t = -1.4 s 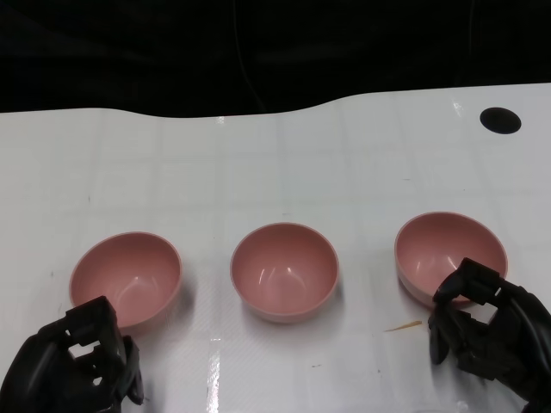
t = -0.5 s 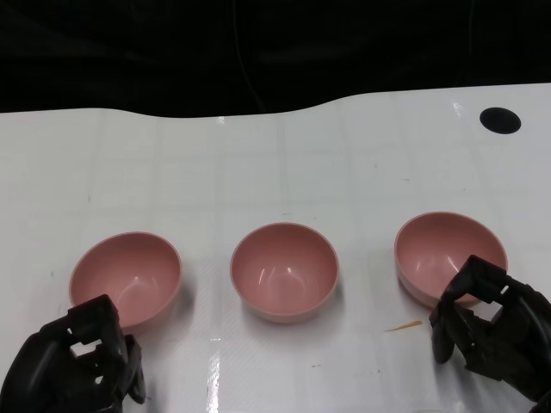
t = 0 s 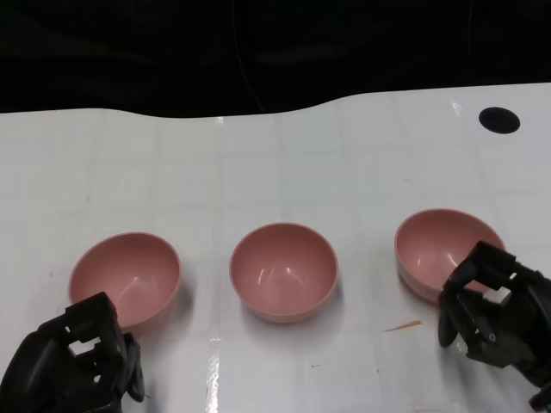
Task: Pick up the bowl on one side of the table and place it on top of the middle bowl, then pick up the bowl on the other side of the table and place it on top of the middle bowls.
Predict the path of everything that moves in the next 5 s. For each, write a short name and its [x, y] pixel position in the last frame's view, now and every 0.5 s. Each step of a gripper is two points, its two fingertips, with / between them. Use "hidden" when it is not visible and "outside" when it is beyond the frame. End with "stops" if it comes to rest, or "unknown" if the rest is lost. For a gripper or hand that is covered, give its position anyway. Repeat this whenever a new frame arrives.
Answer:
pink bowl: [450, 256] [451, 256] [451, 255] [452, 254] [452, 254] [452, 254] [452, 254] [452, 254] [446, 253] [439, 242] [434, 217]
left gripper: [127, 336]/[120, 354] [126, 338]/[118, 355] [124, 340]/[117, 357] [122, 342]/[115, 359] [122, 342]/[115, 359] [122, 343]/[115, 361] [122, 343]/[115, 361] [122, 346]/[115, 363] [123, 346]/[116, 363] stops
right gripper: [445, 293]/[445, 286] [433, 304]/[423, 281] [421, 316]/[401, 276] [409, 328]/[380, 271] [412, 329]/[384, 254] [428, 316]/[401, 232] [448, 308]/[426, 227] [437, 320]/[410, 243] [427, 319]/[404, 258] [419, 304]/[404, 256] [415, 274]/[410, 230]

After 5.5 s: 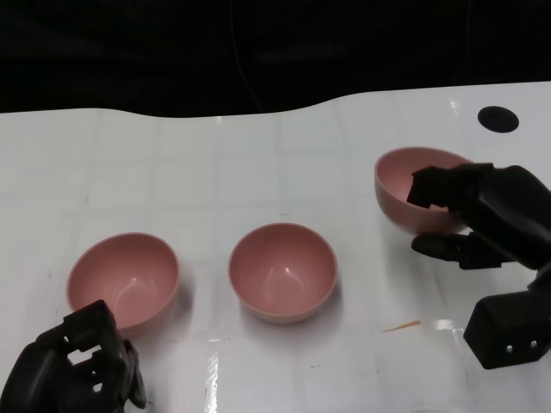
pink bowl: [429, 193] [373, 212] [318, 231] [271, 248] [284, 236] [288, 241] [286, 253] [286, 260] [285, 265] [283, 268] [282, 272]
left gripper: [127, 343]/[120, 361] [129, 343]/[122, 360] [132, 343]/[124, 360] [134, 342]/[127, 359] [134, 342]/[126, 359] [134, 343]/[126, 360] [138, 341]/[131, 358] [142, 337]/[134, 354] stops
right gripper: [412, 244]/[417, 204] [369, 267]/[368, 228] [326, 289]/[319, 252] [290, 308]/[277, 273] [298, 292]/[287, 257] [300, 295]/[290, 261] [298, 309]/[287, 276] [298, 318]/[286, 286] [304, 326]/[280, 284] [312, 334]/[272, 281] [320, 341]/[265, 277]

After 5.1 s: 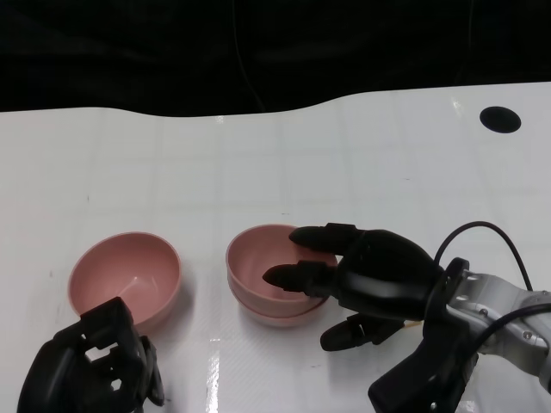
left gripper: [145, 339]/[137, 356] [145, 340]/[137, 357] [146, 340]/[138, 357] [133, 340]/[126, 358] [113, 343]/[113, 349] [101, 340]/[116, 334] [115, 321]/[133, 293] [138, 323]/[151, 254] [138, 328]/[156, 248] [142, 333]/[162, 254] [149, 334]/[172, 267]
right gripper: [321, 342]/[263, 276] [318, 339]/[257, 258] [334, 306]/[279, 212] [417, 298]/[397, 231] [427, 310]/[408, 299] [429, 316]/[418, 311] [440, 305]/[432, 297] [445, 301]/[432, 296] [435, 305]/[424, 299] [430, 307]/[419, 301] [427, 308]/[416, 302]

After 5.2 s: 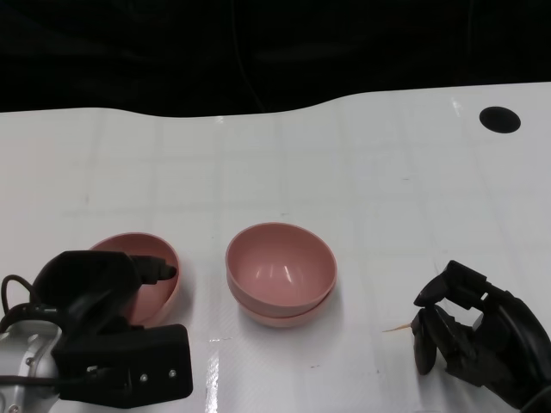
pink bowl: [126, 283] [132, 281] [141, 278] [149, 275] [151, 267] [151, 243] [158, 213] [201, 166] [264, 152] [285, 177] [287, 207]
left gripper: [152, 335]/[176, 272] [158, 336]/[183, 275] [170, 334]/[192, 283] [180, 326]/[192, 288] [180, 314]/[181, 288] [178, 294]/[179, 267] [181, 268]/[184, 241] [211, 229]/[219, 201] [266, 216]/[277, 188] [285, 237]/[297, 210] [285, 263]/[298, 237]
right gripper: [425, 309]/[414, 303] [425, 310]/[414, 305] [425, 310]/[414, 305] [425, 310]/[414, 305] [425, 310]/[414, 305] [426, 312]/[414, 307] [427, 313]/[415, 309] [428, 313]/[417, 308] [414, 311]/[403, 306] [406, 313]/[396, 308] [405, 314]/[393, 309]

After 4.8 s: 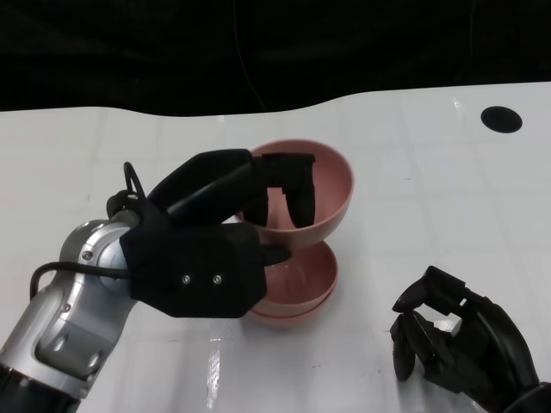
pink bowl: [282, 271] [282, 271] [282, 271] [282, 271] [282, 271] [282, 271] [278, 263] [277, 261] stops
pink bowl: [294, 195] [276, 225] [285, 237] [287, 243] [288, 248] [284, 256] [279, 254] [277, 254] stops
pink bowl: [282, 278] [282, 278] [282, 278] [282, 278] [282, 278] [282, 278] [279, 274] [278, 272] [277, 270] stops
left gripper: [291, 253]/[304, 226] [277, 277]/[288, 252] [284, 291]/[296, 266] [286, 295]/[298, 270] [287, 299]/[300, 274] [286, 308]/[297, 284] [285, 308]/[295, 285] [288, 312]/[303, 267] [293, 317]/[315, 245] [294, 322]/[316, 245] [296, 317]/[321, 228]

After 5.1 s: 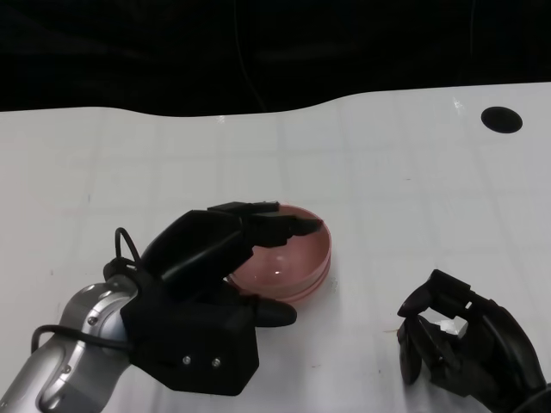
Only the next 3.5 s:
left gripper: [296, 316]/[323, 224] [251, 320]/[258, 239] [205, 325]/[194, 255] [159, 330]/[129, 270] [130, 338]/[111, 332] [120, 343]/[105, 358] [124, 346]/[107, 360] [126, 348]/[108, 361]
right gripper: [409, 318]/[398, 314] [413, 317]/[402, 313] [417, 317]/[406, 312] [421, 316]/[411, 311] [427, 315]/[416, 311] [429, 317]/[419, 313] [429, 321]/[420, 316] [430, 323]/[420, 318]

